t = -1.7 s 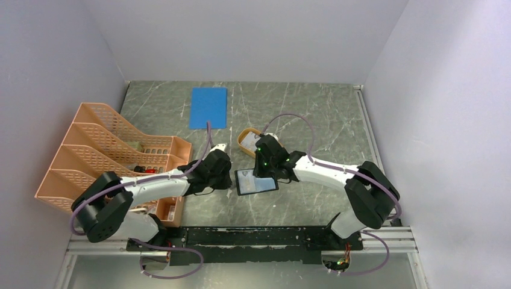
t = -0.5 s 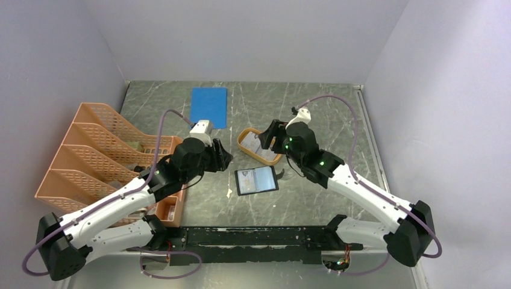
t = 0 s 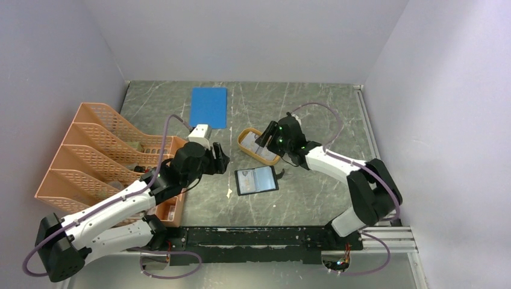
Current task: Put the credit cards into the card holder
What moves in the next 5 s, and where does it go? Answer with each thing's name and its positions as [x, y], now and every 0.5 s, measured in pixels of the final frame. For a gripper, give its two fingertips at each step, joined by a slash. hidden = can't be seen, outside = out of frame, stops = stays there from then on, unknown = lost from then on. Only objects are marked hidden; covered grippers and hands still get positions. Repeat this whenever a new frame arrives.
silver credit card: [255, 144] [255, 144] [255, 144] [255, 143] [254, 141] [253, 140] [253, 140] [253, 139] [257, 134] [266, 131] [275, 139]
robot's left gripper: [214, 157]/[229, 158] [215, 158]/[229, 160] [215, 160]/[229, 161] [215, 161]/[229, 162] [215, 162]/[229, 163] [215, 162]/[229, 164] [215, 162]/[229, 164] [215, 163]/[228, 164] [212, 161]/[226, 163] [213, 142]/[227, 142] [224, 148]/[237, 149]
robot's right gripper: [257, 140]/[268, 146] [253, 139]/[262, 145] [253, 138]/[261, 144] [252, 138]/[258, 142] [249, 138]/[254, 142] [248, 136]/[250, 138] [246, 135]/[247, 137] [245, 138]/[247, 139] [250, 125]/[250, 125] [266, 131]/[266, 131] [271, 138]/[271, 138]

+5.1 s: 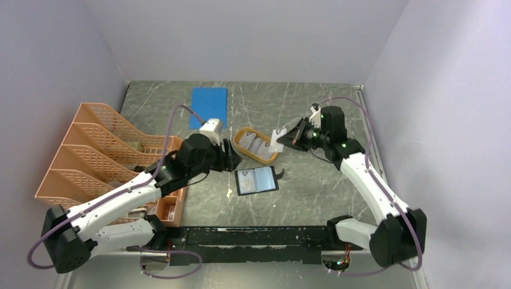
silver credit card: [277, 141] [281, 182] [278, 186] [275, 189] [269, 190] [274, 186] [273, 187] [273, 192] stops
robot's left gripper: [229, 157]/[242, 159] [238, 181]/[250, 185] [238, 180]/[250, 185] [240, 178]/[252, 182] [246, 176]/[258, 181] [255, 178]/[265, 183] [255, 179]/[260, 181] [255, 179]/[256, 179] stops
robot's right gripper: [278, 140]/[278, 141] [283, 182]/[283, 182] [280, 186]/[280, 186] [274, 184]/[274, 184] [269, 189]/[269, 189] [274, 185]/[274, 185] [273, 186]/[273, 186] [274, 192]/[274, 192] stops

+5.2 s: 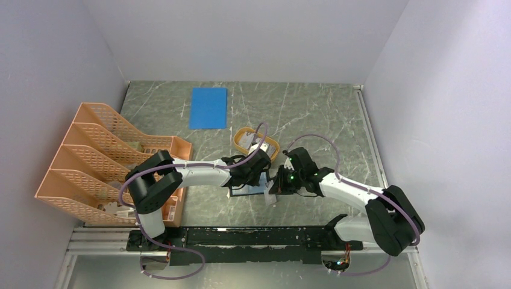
silver credit card: [270, 193] [266, 192] [262, 191] [254, 191] [253, 188] [253, 184] [252, 183] [252, 184] [251, 183] stops
robot's left gripper: [255, 179]/[255, 179] [251, 180]/[253, 181] [246, 177]/[252, 179] [240, 177]/[248, 179] [236, 177]/[239, 178] [222, 180]/[222, 180] [223, 183]/[223, 183] [224, 184]/[224, 184] stops
robot's right gripper: [270, 192]/[270, 192] [267, 191]/[268, 191] [261, 189]/[262, 189] [252, 190]/[252, 190] [252, 189]/[252, 189] [253, 181]/[253, 181] [252, 181]/[252, 181] [252, 183]/[252, 183] [250, 183]/[250, 183] stops

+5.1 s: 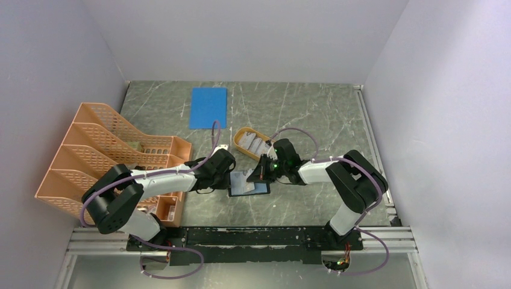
robot's right gripper: [248, 180]/[248, 180] [244, 181]/[245, 181] [245, 181]/[251, 183] [242, 183]/[248, 185] [241, 183]/[250, 183] [244, 181]/[253, 181] [240, 184]/[249, 184] [239, 185]/[248, 184] [234, 183]/[247, 181] [235, 181]/[248, 179] [254, 176]/[260, 176]

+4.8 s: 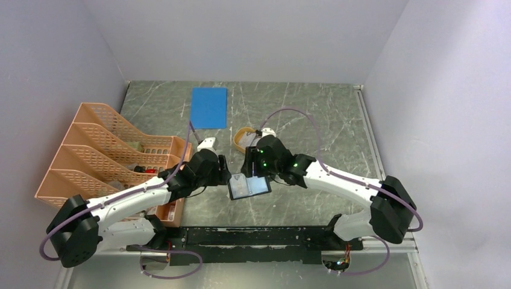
robot's right gripper: [242, 170]/[255, 168] [254, 177]/[260, 177] [255, 144]/[264, 149] [245, 138]/[253, 143] [248, 138]/[252, 141] [254, 139]/[258, 142] [259, 142]/[263, 145] [252, 135]/[259, 139] [248, 135]/[257, 138] [254, 138]/[260, 139] [263, 143]/[269, 145]

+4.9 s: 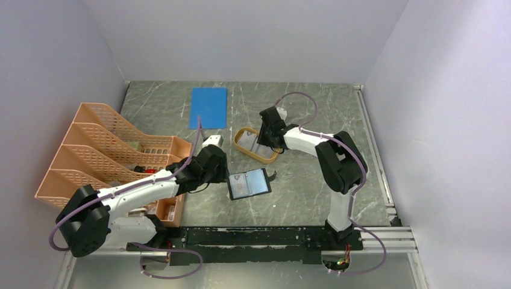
robot's left gripper: [219, 173]/[229, 174] [223, 149]/[235, 148] [228, 140]/[238, 139] [232, 140]/[240, 139] [235, 145]/[240, 144] [236, 144]/[239, 143] [236, 144]/[239, 143] [235, 143]/[237, 143] [235, 143]/[237, 143] [232, 145]/[239, 144] [231, 139]/[239, 138]
robot's right gripper: [260, 142]/[266, 143] [260, 143]/[269, 147] [251, 137]/[262, 142] [250, 141]/[260, 147] [243, 140]/[251, 145] [247, 139]/[256, 144] [251, 140]/[256, 142] [256, 142]/[260, 143] [261, 144]/[265, 146] [260, 138]/[265, 139] [259, 134]/[269, 135]

